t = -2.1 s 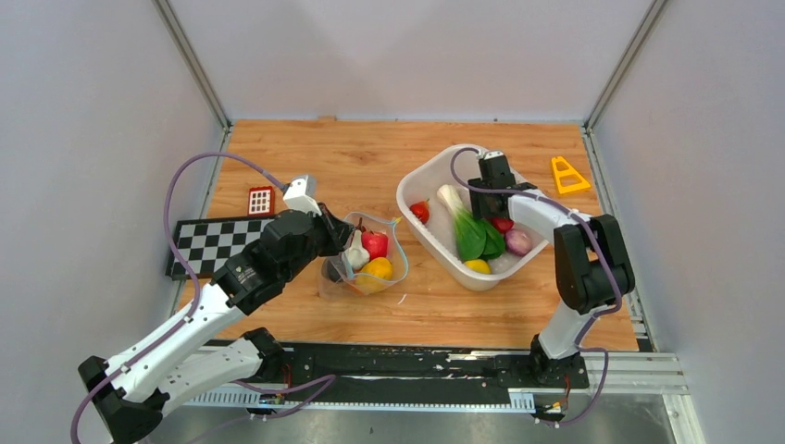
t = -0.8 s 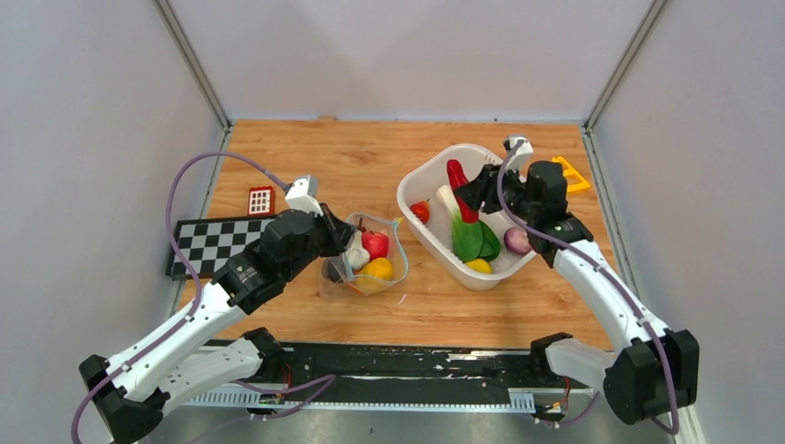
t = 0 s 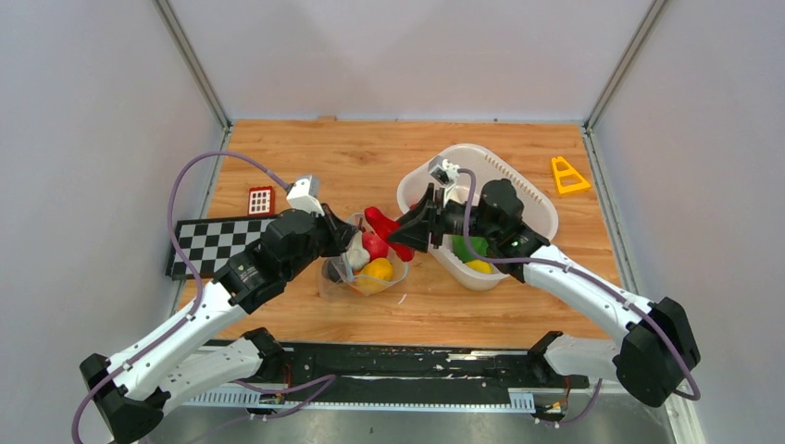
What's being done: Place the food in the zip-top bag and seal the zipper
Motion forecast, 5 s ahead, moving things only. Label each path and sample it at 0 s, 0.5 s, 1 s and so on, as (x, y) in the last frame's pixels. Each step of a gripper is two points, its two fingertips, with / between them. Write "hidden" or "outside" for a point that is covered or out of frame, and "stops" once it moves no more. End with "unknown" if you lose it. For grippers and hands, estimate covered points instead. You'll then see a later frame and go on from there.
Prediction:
long red pepper: (389, 234) (379, 249) (375, 253) (371, 256) (366, 260) (363, 259) (362, 253) stops
green bok choy: (470, 227) (470, 227) (470, 227) (470, 227) (470, 227) (470, 227) hidden hidden (470, 227) (470, 227) (471, 211)
yellow lemon: (477, 267) (477, 267) hidden hidden hidden hidden hidden hidden (477, 267) (477, 267) (472, 252)
robot's right gripper: (387, 235)/(390, 225) (376, 251)/(378, 241) (376, 263)/(379, 252) (363, 279)/(370, 257) (374, 279)/(381, 255) (376, 278)/(382, 264) (362, 264)/(370, 250) (367, 254)/(381, 229) (447, 203)/(477, 193) (450, 253)/(475, 249) (455, 209)/(463, 207)

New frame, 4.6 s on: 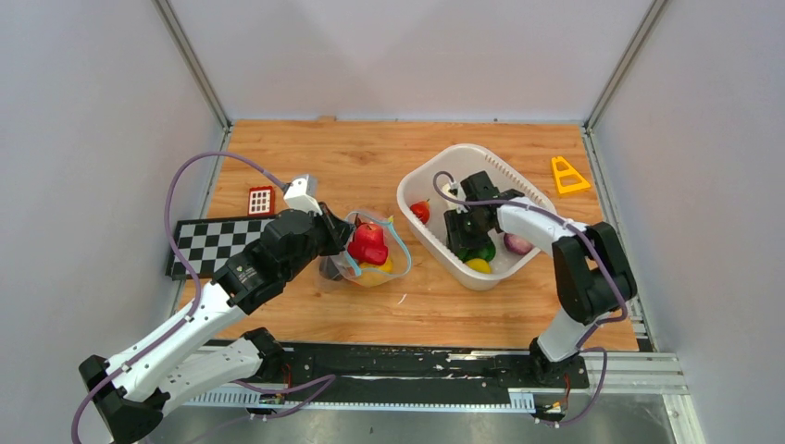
white plastic basket: (476, 216) (476, 199) (473, 199) (467, 206) (437, 221) (435, 221) (437, 216) (440, 208) (444, 206) stops
small red-orange pear: (420, 211) (422, 191) (422, 191) (416, 195) hidden (404, 195) (407, 192) (414, 188) (424, 185) (435, 183) (435, 180)
green bok choy: (470, 227) (471, 206) (478, 206) (473, 216) (442, 232) (440, 232) (442, 228) (444, 221) (448, 219) stops
yellow lemon: (477, 267) (471, 247) (471, 247) (458, 254) (405, 263) (404, 264) (407, 259) (410, 250) (413, 246) stops
purple onion: (518, 242) (513, 227) (514, 227) (505, 237) (463, 264) (461, 265) (463, 260) (466, 251) (468, 248) stops
yellow-orange fruit: (375, 270) (374, 270) (373, 267) (369, 266) (360, 265) (361, 267) (365, 268) stops
robot's right gripper: (450, 254)/(464, 251) (461, 202)/(472, 200) (465, 200)/(482, 197) (430, 240)/(441, 236) (388, 212)/(403, 210) (409, 189)/(431, 191) (398, 191)/(421, 197) (413, 186)/(425, 186) (438, 189)/(452, 185) (426, 198)/(450, 191) (433, 174)/(457, 179)

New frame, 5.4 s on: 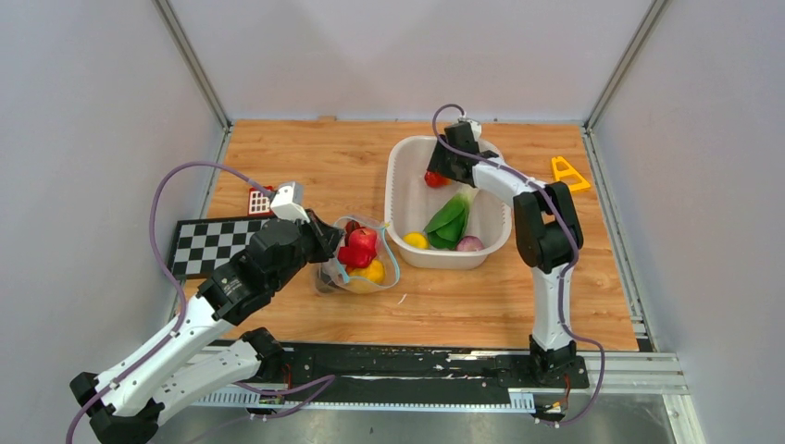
small red-orange pear: (435, 178) (436, 191) (433, 202) (432, 204) (431, 204) (431, 204) (434, 204) (431, 196) (423, 195) (405, 223) (377, 260)
robot's right gripper: (433, 167)/(451, 173) (431, 178)/(440, 177) (417, 194)/(438, 187) (421, 195)/(442, 197) (421, 201)/(445, 204) (424, 195)/(441, 194) (426, 205)/(443, 198) (424, 193)/(441, 187) (418, 199)/(432, 193) (404, 232)/(409, 218) (380, 266)/(385, 248)

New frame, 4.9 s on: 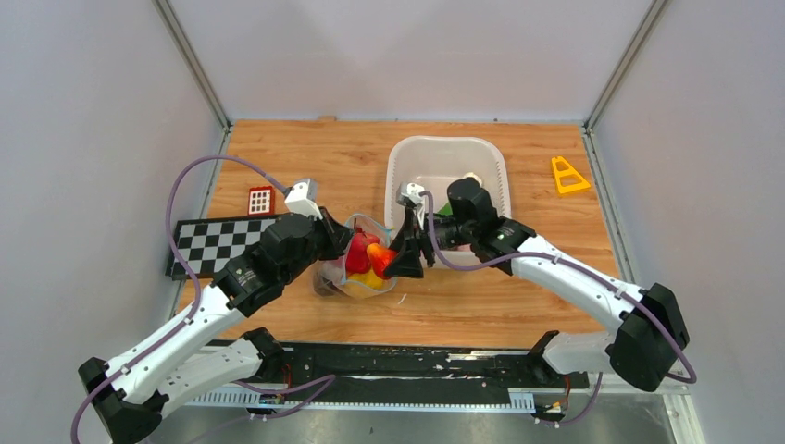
clear zip-top bag: (356, 258) (355, 258) (352, 258) (354, 258) (344, 262) (340, 264) (343, 265) (353, 271) (375, 281) (374, 275) (374, 271)
white plastic basket: (448, 202) (448, 202) (448, 202) (448, 202) (448, 202) (459, 200) (481, 195) (499, 191) stops
long red pepper: (357, 260) (356, 260) (353, 259) (351, 259) (340, 262) (336, 264) (341, 263) (351, 266) (369, 275) (371, 269) (372, 266)
small red-orange pear: (381, 260) (363, 259) (357, 267) (353, 277) (339, 283) (335, 285) (337, 285) (342, 287) (357, 293) (361, 289) (364, 287)
green bok choy: (453, 217) (453, 217) (453, 217) (453, 217) (453, 217) (461, 213) (482, 203) (502, 195) stops
yellow lemon: hidden hidden hidden hidden (416, 242) (429, 242) hidden hidden (493, 237) stops
purple onion: hidden hidden hidden (470, 245) (470, 245) (481, 241) (509, 230) (535, 221) stops
red apple: (367, 245) (366, 245) (363, 245) (364, 244) (353, 249) (348, 251) (356, 253) (371, 262) (395, 282) (395, 273) (395, 268)
yellow-orange fruit: (368, 280) (366, 283) hidden (372, 278) (361, 283) (357, 285) (359, 288) (363, 296) (373, 309) (378, 303) (383, 299)
dark round fruit: (324, 283) (324, 283) (324, 283) (324, 283) (316, 287) (313, 288) (314, 284) (322, 281) (348, 288) stops
robot's left gripper: (354, 231)/(354, 231) (354, 231)/(354, 231) (353, 230)/(353, 230) (347, 229)/(347, 229) (324, 231)/(324, 231) (323, 232)/(323, 232) (330, 230)/(330, 230) (351, 230)/(351, 230) (373, 238)/(373, 238) stops
robot's right gripper: (384, 271)/(386, 253) (366, 273)/(372, 254) (354, 287)/(361, 260) (380, 251)/(390, 230) (388, 215)/(395, 210) (366, 212)/(378, 205) (414, 230)/(428, 220) (400, 257)/(403, 229) (410, 283)/(409, 257) (406, 275)/(407, 254) (406, 258)/(407, 256)

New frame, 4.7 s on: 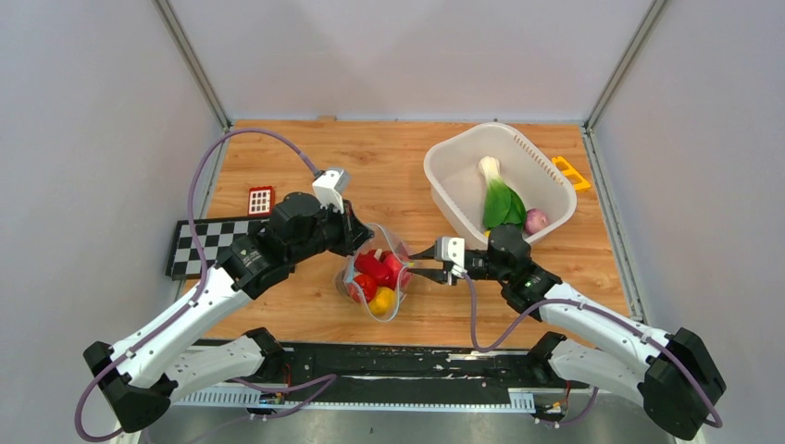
clear zip-top bag: (373, 272) (374, 270) (375, 263) (375, 255) (374, 255) (373, 254) (374, 254) (374, 257) stops
long red pepper: (372, 267) (372, 265) (372, 258) (373, 250) (371, 246) (370, 241) (371, 239) (375, 241) (377, 246) stops
small red-orange pear: (363, 288) (364, 286) (361, 276) (357, 264) (353, 261) (349, 259) (349, 254) stops
red apple: (395, 270) (395, 266) (396, 259) (396, 250) (396, 249) (395, 248) (396, 252) (398, 260) stops
yellow-orange fruit: (381, 300) (384, 298) (381, 288) (377, 276) (375, 272) (373, 268) (369, 268) (365, 272) stops
robot's left gripper: (374, 233)/(374, 233) (373, 232)/(373, 232) (354, 232)/(365, 236) (333, 233)/(363, 256) (330, 242)/(356, 270) (332, 250)/(338, 256) (320, 251)/(320, 251) (316, 220)/(348, 242) (403, 207)/(422, 237) (413, 218)/(422, 236) (417, 230)/(421, 242)
robot's right gripper: (406, 269)/(407, 258) (407, 257)/(407, 256) (411, 251)/(411, 249) (413, 230)/(413, 229) (411, 222)/(412, 221) (412, 221)/(413, 220) (418, 223)/(418, 222) (418, 234)/(418, 233) stops

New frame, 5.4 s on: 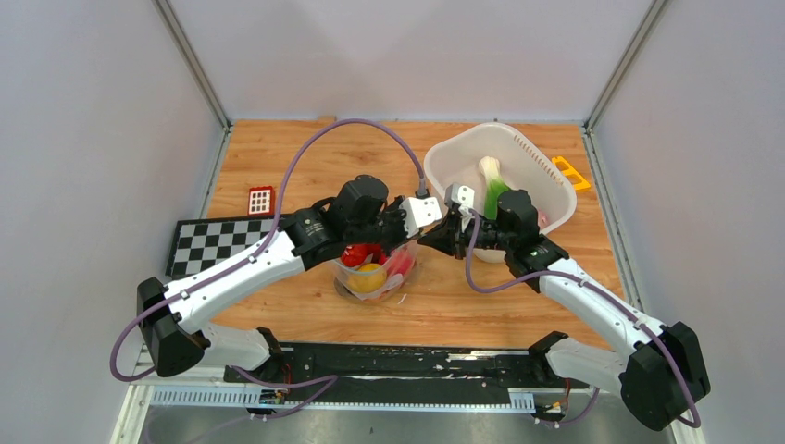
clear zip-top bag: (374, 264) (374, 264) (374, 264) (374, 264) (374, 264) (374, 265) (374, 267) (375, 272) (375, 277) (378, 277) (389, 274)
small red-orange pear: (355, 255) (355, 256) (355, 257) (355, 258) (355, 258) (355, 259) (352, 260) (353, 263) (355, 266) (358, 266) (369, 265)
dark round fruit: (346, 285) (346, 285) (346, 285) (346, 285) (346, 285) (346, 285) (346, 287) (347, 295) (348, 304) (351, 303) (359, 297)
robot's left gripper: (420, 235)/(421, 236) (422, 237)/(423, 242) (418, 231)/(422, 245) (418, 235)/(421, 243) (420, 237)/(421, 239) (417, 237)/(417, 238) (397, 238)/(398, 239) (377, 244)/(378, 245) (387, 247)/(387, 248) (387, 248)/(388, 249) (377, 250)/(377, 251)
robot's right gripper: (417, 240)/(417, 238) (417, 239)/(417, 238) (417, 238)/(417, 237) (417, 239)/(417, 238) (417, 239)/(417, 238) (417, 237)/(418, 236) (419, 235)/(419, 234) (417, 243)/(420, 232) (407, 253)/(407, 229) (405, 245)/(405, 244) (413, 239)/(414, 237)

